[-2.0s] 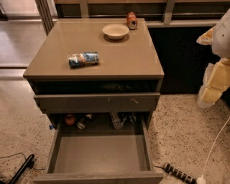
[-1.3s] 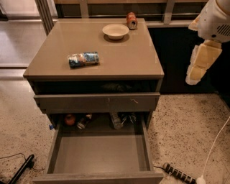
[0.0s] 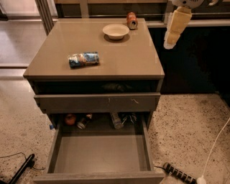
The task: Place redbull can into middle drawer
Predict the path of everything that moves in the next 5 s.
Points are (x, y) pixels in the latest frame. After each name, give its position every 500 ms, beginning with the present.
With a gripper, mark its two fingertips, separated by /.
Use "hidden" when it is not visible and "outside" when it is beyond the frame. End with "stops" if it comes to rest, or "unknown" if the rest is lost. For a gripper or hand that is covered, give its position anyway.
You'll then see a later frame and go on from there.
robot gripper with yellow fingers: (168, 47)/(165, 0) (160, 50)/(154, 1) (151, 54)/(141, 6) (145, 59)/(133, 11) (143, 61)/(130, 15) (133, 56)/(125, 12) (123, 49)/(116, 7) (118, 53)/(107, 12) (112, 58)/(98, 17) (109, 61)/(94, 20) (106, 62)/(92, 22)

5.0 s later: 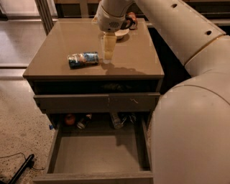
robot gripper with yellow fingers: (106, 62)/(92, 22) (101, 61)/(86, 23) (94, 59)/(79, 23) (91, 58)/(79, 28) (90, 57)/(79, 29) (88, 59)/(77, 32) (86, 61)/(75, 35) (89, 58)/(77, 29) (89, 58)/(77, 29) (87, 64)/(75, 38) (87, 68)/(75, 42)

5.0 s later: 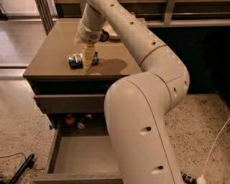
blue and silver Red Bull can: (83, 60) (83, 60) (84, 60) (84, 60) (84, 61) (86, 59) (88, 53) (93, 56) (97, 59) (97, 68) (99, 68)
robot gripper with yellow fingers: (87, 68)/(75, 42) (88, 71)/(76, 46) (86, 69)/(78, 50) (83, 66)/(79, 53) (83, 66)/(79, 53) (85, 65)/(80, 51) (88, 59)/(83, 44) (92, 64)/(87, 48) (95, 68)/(91, 51) (95, 77)/(91, 61) (96, 76)/(92, 60)

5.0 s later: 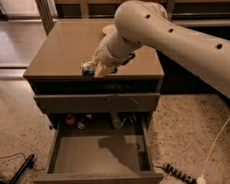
blue and silver Red Bull can: (99, 68) (102, 72) (106, 80) (108, 86) (110, 91) (112, 102) (114, 115) (113, 125) (113, 128) (111, 131) (109, 131)
robot gripper with yellow fingers: (96, 76)/(92, 60) (99, 81)/(95, 64) (102, 88)/(100, 71) (104, 95)/(102, 78) (106, 100)/(104, 83) (108, 110)/(106, 94) (110, 123)/(109, 107) (110, 133)/(108, 118) (110, 135)/(108, 121) (108, 138)/(106, 124) (106, 138)/(104, 124)

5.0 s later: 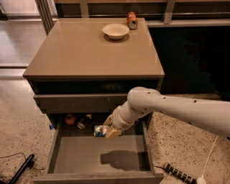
blue and silver Red Bull can: (109, 131) (107, 132) (109, 133) (108, 134) (108, 137) (106, 142) (105, 144) (107, 150) (109, 155) (110, 158) (110, 160)
robot gripper with yellow fingers: (106, 138)/(104, 124) (105, 138)/(103, 125) (106, 139)/(105, 126) (106, 141)/(105, 128) (105, 143)/(104, 130) (104, 148)/(103, 135) (103, 151)/(103, 138) (105, 156)/(104, 144) (107, 161)/(106, 148) (108, 164)/(107, 152) (108, 165)/(107, 153)

